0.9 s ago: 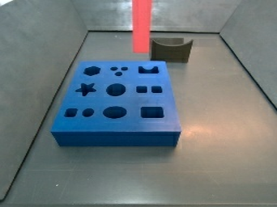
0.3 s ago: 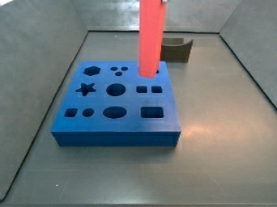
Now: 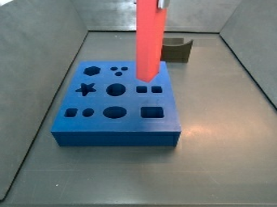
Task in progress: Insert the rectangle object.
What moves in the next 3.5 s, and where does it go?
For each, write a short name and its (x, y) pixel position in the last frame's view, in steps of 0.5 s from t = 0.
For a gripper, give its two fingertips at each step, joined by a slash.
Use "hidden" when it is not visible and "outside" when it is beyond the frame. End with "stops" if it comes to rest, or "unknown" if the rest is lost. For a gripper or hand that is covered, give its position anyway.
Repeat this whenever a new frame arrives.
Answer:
red rectangular peg: (151, 35) (149, 35) (150, 35) (152, 50) (153, 66) (155, 78) (158, 86) (155, 96)
robot gripper: (163, 8)/(138, 3) (159, 13)/(142, 6) (154, 15)/(148, 6) (154, 34)/(151, 25) (154, 54)/(153, 44) (155, 70)/(155, 59) (159, 80)/(158, 69) (155, 91)/(155, 80)

